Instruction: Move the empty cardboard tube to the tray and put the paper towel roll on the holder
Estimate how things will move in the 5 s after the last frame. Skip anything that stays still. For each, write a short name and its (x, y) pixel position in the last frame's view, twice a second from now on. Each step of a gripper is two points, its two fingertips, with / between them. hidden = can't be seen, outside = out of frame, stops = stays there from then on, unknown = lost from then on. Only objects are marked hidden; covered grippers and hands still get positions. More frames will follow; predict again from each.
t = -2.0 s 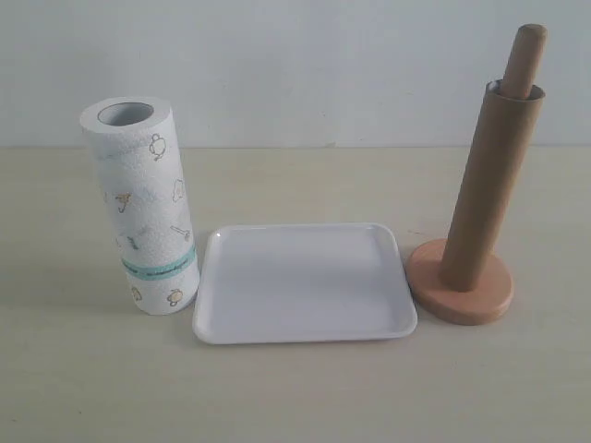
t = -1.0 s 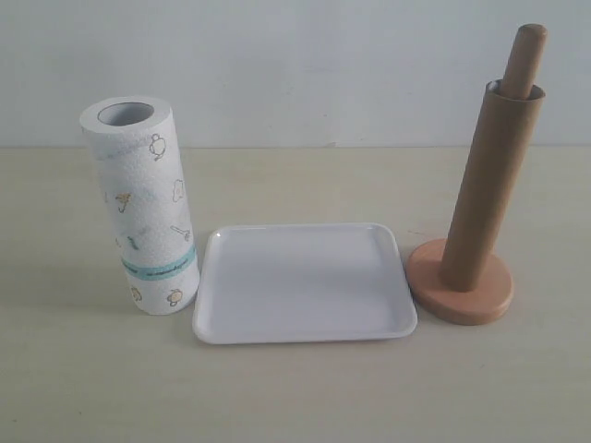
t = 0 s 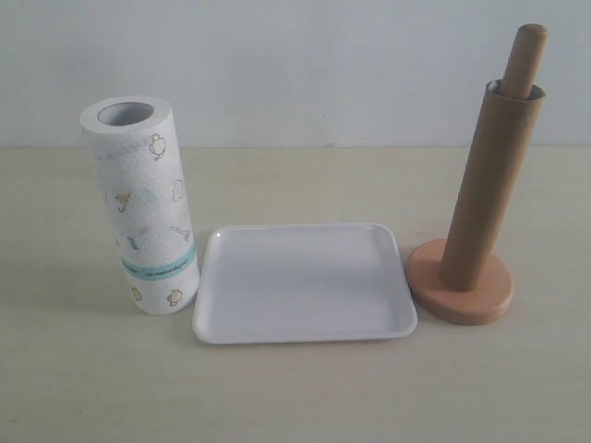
robot's right gripper: outside outside outside outside outside outside outside (481, 220)/(547, 206) (448, 202)/(531, 180) (441, 165)/(521, 152) (447, 151)/(496, 144)

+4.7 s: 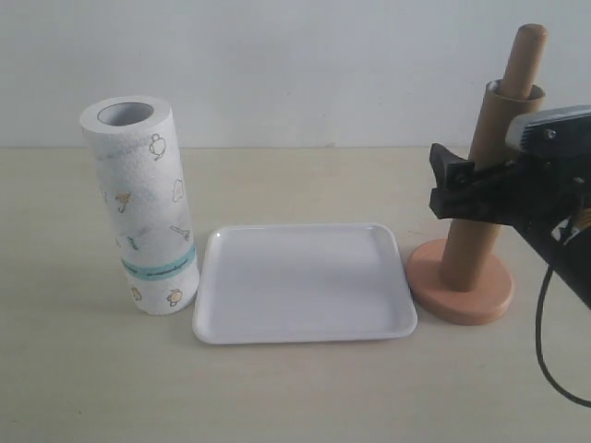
brown cardboard tube: (489, 185) (487, 178) (484, 172) (505, 130) hidden hidden (342, 125) (354, 224) (348, 246) (328, 267) (320, 281)
robot's right gripper: (431, 155)/(510, 142) (476, 146)/(527, 146) (460, 138)/(512, 129) (464, 108)/(519, 98) outside outside (270, 86)/(325, 48) (304, 258)/(315, 205) (291, 271)/(289, 230) (277, 293)/(279, 254) (268, 298)/(273, 251)

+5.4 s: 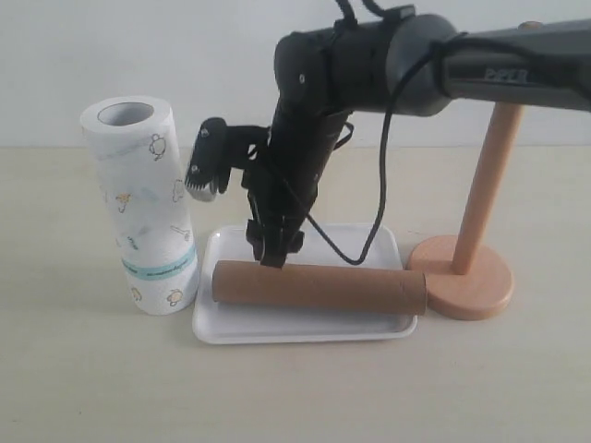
robot's right gripper: (262, 264)/(269, 215) (285, 196)/(286, 196) (339, 205)/(339, 205) (511, 272)/(511, 272) outside outside outside outside stops

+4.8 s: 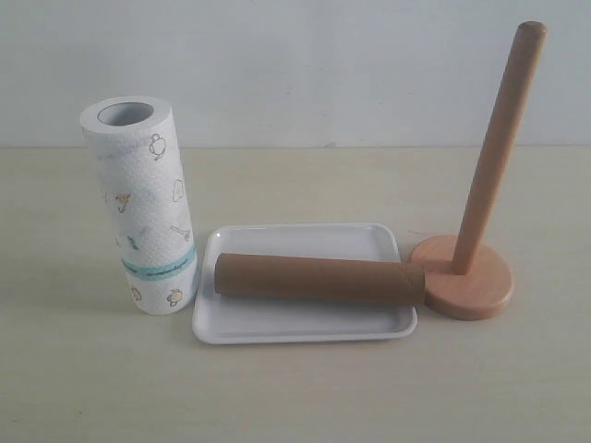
robot's left gripper: outside outside outside outside outside outside outside/(79, 241) (7, 202)/(94, 246) (100, 198)/(167, 241) (125, 155)/(186, 186) (143, 165)/(187, 188)

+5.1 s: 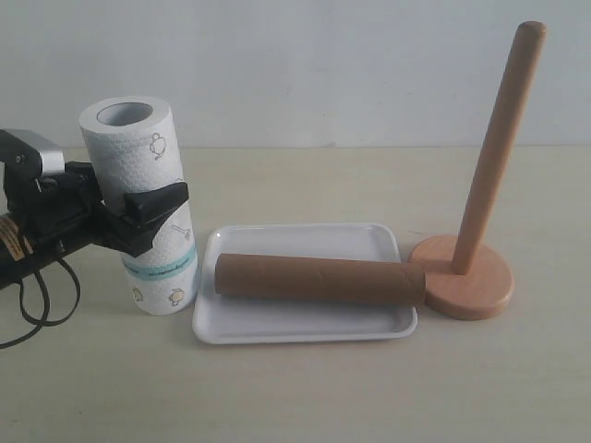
printed white paper towel roll: (144, 205) (70, 106) (116, 48) (329, 25) (505, 10) (523, 7) (534, 18) (521, 13) hidden (543, 11) (525, 23)
wooden paper towel holder: (481, 194) (481, 194) (481, 194) (481, 194) (481, 194) (485, 194) (509, 189) (501, 194) (486, 197) (492, 197) (486, 197)
robot's left gripper: (143, 165)/(187, 188) (60, 67)/(116, 85) outside outside outside outside outside outside outside outside outside

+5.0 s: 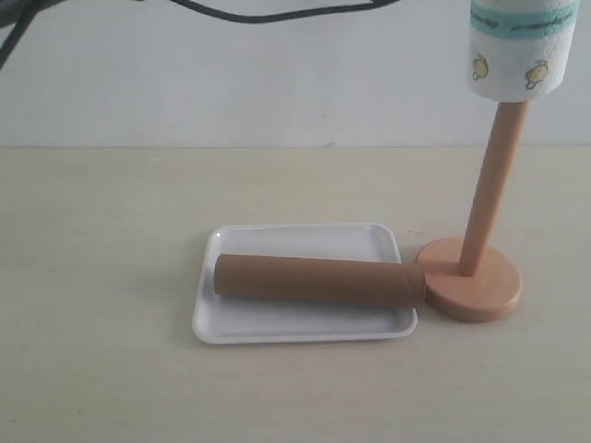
printed white paper towel roll: (525, 23) (510, 85) (495, 168) (495, 172) (493, 175) stops
wooden paper towel holder: (486, 197) (489, 183) (486, 185) stops
robot's left gripper: outside (511, 30)/(571, 55) (495, 134)/(545, 163) (500, 147)/(561, 176) (497, 151)/(549, 179) (481, 121)/(526, 150) (445, 123)/(470, 148) (378, 93)/(379, 94) (230, 141)/(230, 143) (148, 119)/(148, 124) (126, 81)/(127, 86)

